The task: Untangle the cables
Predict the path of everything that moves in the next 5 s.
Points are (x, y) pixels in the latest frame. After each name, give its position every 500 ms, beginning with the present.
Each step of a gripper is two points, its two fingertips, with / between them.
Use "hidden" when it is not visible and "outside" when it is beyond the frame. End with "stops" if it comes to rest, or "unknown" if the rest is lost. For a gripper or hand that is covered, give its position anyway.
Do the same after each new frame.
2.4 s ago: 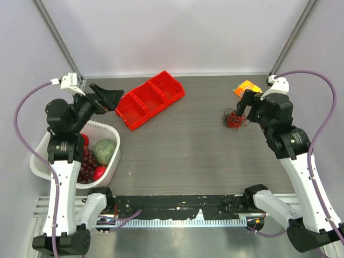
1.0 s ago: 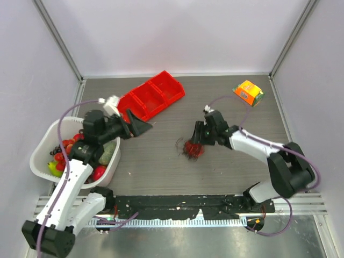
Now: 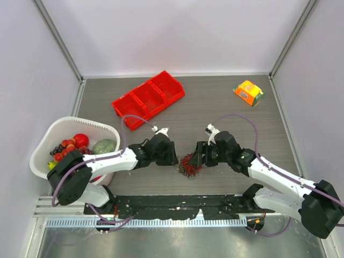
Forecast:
red and black cable tangle: (190, 165) (193, 161) (213, 153) (207, 153) (196, 156) (199, 154) (212, 149) (225, 144) (229, 143) stops
thin brown cable: (188, 165) (188, 159) (164, 148) (157, 143) (155, 140) (151, 132) (147, 121) (142, 110) (177, 124) (174, 147) (172, 157)
thin black cable: (189, 166) (191, 162) (210, 154) (203, 154) (191, 157) (194, 155) (208, 149) (221, 143) (225, 142) stops
thin brown cable: (190, 165) (193, 161) (213, 153) (206, 153) (195, 156) (198, 154) (211, 149) (224, 144) (228, 143) stops
robot's left gripper: (171, 162)/(177, 161) (173, 159)/(173, 159) (138, 123)/(138, 123) (123, 115)/(123, 115) (122, 113)/(122, 113) (87, 89)/(87, 89) (106, 93)/(106, 93) (139, 82)/(139, 82) (146, 76)/(146, 77) (167, 133)/(167, 133) (171, 147)/(171, 147)
robot's right gripper: (189, 163)/(199, 162) (194, 161)/(196, 161) (219, 148)/(224, 150) (221, 142)/(234, 145) (187, 150)/(200, 147) (209, 144)/(222, 145) (225, 140)/(238, 143) (220, 136)/(234, 138) (219, 136)/(233, 138) (221, 136)/(235, 138) (214, 137)/(228, 137)

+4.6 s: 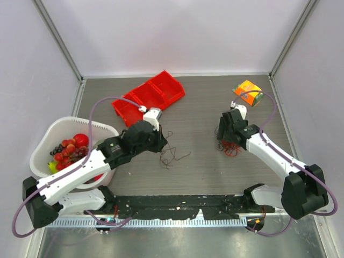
red and black cable tangle: (229, 143) (229, 143) (231, 141) (232, 139) (232, 139) (231, 138) (232, 139) (232, 141) (232, 141) (229, 143) (216, 149)
thin brown cable: (170, 152) (172, 159) (171, 159) (170, 160) (167, 152) (165, 145) (150, 129) (134, 112) stops
thin black cable: (225, 142) (225, 142) (226, 140) (227, 138) (227, 137) (226, 137) (226, 138) (227, 140) (227, 140) (224, 141) (211, 148)
thin brown cable: (228, 143) (228, 143) (230, 141) (231, 139) (231, 139) (230, 138) (231, 139) (231, 141) (231, 141) (228, 143) (215, 149)
robot's left gripper: (166, 141)/(166, 141) (172, 148)/(173, 148) (163, 145)/(178, 150) (152, 149)/(168, 154) (141, 151)/(155, 156) (138, 153)/(153, 157) (106, 145)/(120, 146) (99, 148)/(112, 149) (100, 150)/(113, 151) (119, 152)/(134, 153) (148, 153)/(163, 155)
robot's right gripper: (221, 136)/(236, 138) (212, 137)/(226, 138) (190, 142)/(202, 141) (176, 151)/(187, 148) (168, 160)/(179, 153) (172, 149)/(172, 149) (144, 113)/(145, 113) (131, 107)/(131, 107) (130, 113)/(138, 110) (179, 114)/(191, 112) (226, 141)/(232, 143)

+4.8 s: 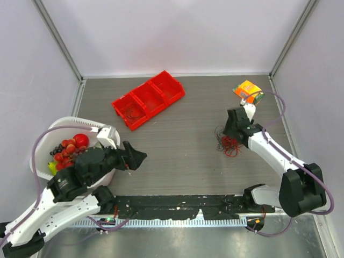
red and black cable tangle: (229, 143) (203, 156) (185, 165) (185, 165) (185, 162) (212, 146) (221, 144) (227, 143) (228, 141) stops
thin black cable: (224, 141) (199, 155) (182, 165) (181, 165) (178, 158) (154, 100) (165, 131) (176, 155) (180, 161) (178, 161) (170, 160)
thin brown cable: (228, 143) (203, 156) (185, 165) (185, 165) (184, 162) (210, 146) (219, 143) (225, 142) (226, 140) (227, 137) (226, 137)
robot's left gripper: (130, 152)/(146, 154) (154, 157)/(167, 158) (159, 161)/(170, 162) (165, 159)/(165, 159) (169, 146)/(169, 146) (123, 111)/(123, 111) (147, 125)/(147, 125) (161, 157)/(161, 157) (161, 163)/(171, 165) (153, 160)/(166, 163) (148, 161)/(162, 164)
robot's right gripper: (227, 131)/(239, 134) (200, 149)/(206, 149) (187, 163)/(194, 163) (184, 163)/(196, 160) (181, 160)/(194, 158) (213, 146)/(226, 150) (227, 143)/(240, 148) (218, 134)/(233, 137) (188, 148)/(201, 150) (184, 159)/(198, 163) (165, 157)/(180, 160)

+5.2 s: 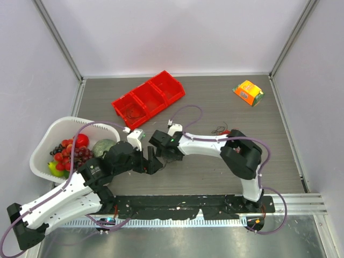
thin black cable: (167, 159) (152, 165) (157, 137) (159, 116) (155, 109) (151, 104) (151, 103) (150, 103) stops
robot's left gripper: (148, 161)/(162, 164) (136, 158)/(149, 161) (123, 154)/(136, 156) (120, 154)/(134, 156) (118, 155)/(131, 157) (118, 155)/(132, 157) (119, 155)/(133, 157) (119, 155)/(133, 156) stops
robot's right gripper: (162, 155)/(176, 157) (169, 156)/(169, 156) (177, 141)/(177, 141) (165, 88)/(165, 88) (155, 95)/(155, 95) (147, 96)/(157, 91) (151, 96)/(162, 90) (141, 112)/(148, 105) (147, 100)/(147, 99) (142, 98)/(150, 95) (168, 98)/(181, 94)

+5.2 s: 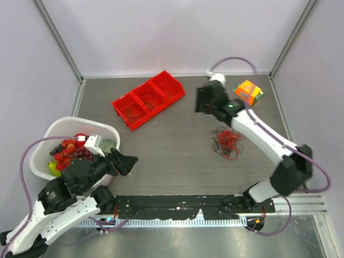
red and black cable tangle: (228, 142) (218, 148) (197, 162) (190, 169) (190, 168) (195, 165) (207, 158) (215, 154) stops
thin brown cable: (226, 141) (216, 147) (196, 161) (188, 168) (186, 166) (172, 156) (148, 141) (146, 141) (148, 144) (150, 145) (152, 146)
robot's left gripper: (123, 155)/(137, 157) (143, 159)/(158, 161) (157, 163)/(167, 163) (164, 166)/(172, 167) (171, 166)/(172, 166) (159, 144)/(159, 144) (124, 139)/(124, 139) (121, 138)/(122, 138) (126, 139)/(126, 139) (127, 140)/(127, 140) (126, 142)/(127, 142)
robot's right gripper: (198, 106)/(212, 106) (227, 138)/(235, 141) (188, 166)/(195, 164) (185, 164)/(193, 162) (182, 169)/(191, 166) (191, 161)/(203, 159) (210, 150)/(223, 151) (210, 144)/(224, 144) (186, 156)/(199, 150) (182, 155)/(192, 158) (188, 150)/(196, 156)

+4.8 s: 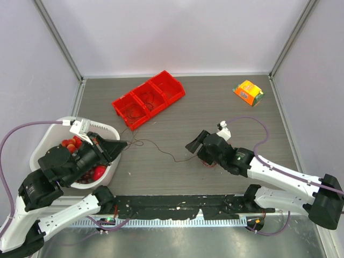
thin brown cable: (152, 146) (152, 147) (158, 152) (163, 157) (167, 162) (160, 164) (156, 166) (157, 167) (158, 166) (144, 129) (135, 114)
robot's left gripper: (127, 142)/(127, 142) (127, 143)/(127, 143) (130, 146)/(130, 146) (152, 154)/(152, 154) (155, 161)/(163, 162) (133, 155)/(148, 155) (118, 153)/(133, 153) (114, 153)/(131, 155) (110, 154)/(126, 156) (109, 154)/(125, 157) (104, 155)/(119, 158)
robot's right gripper: (187, 147)/(198, 154) (192, 150)/(192, 150) (204, 110)/(205, 110) (165, 148)/(166, 148) (173, 154)/(173, 154) (169, 153)/(170, 153) (162, 166)/(168, 161) (158, 162)/(168, 156) (164, 157)/(164, 157) (150, 117)/(150, 117) (140, 99)/(140, 99)

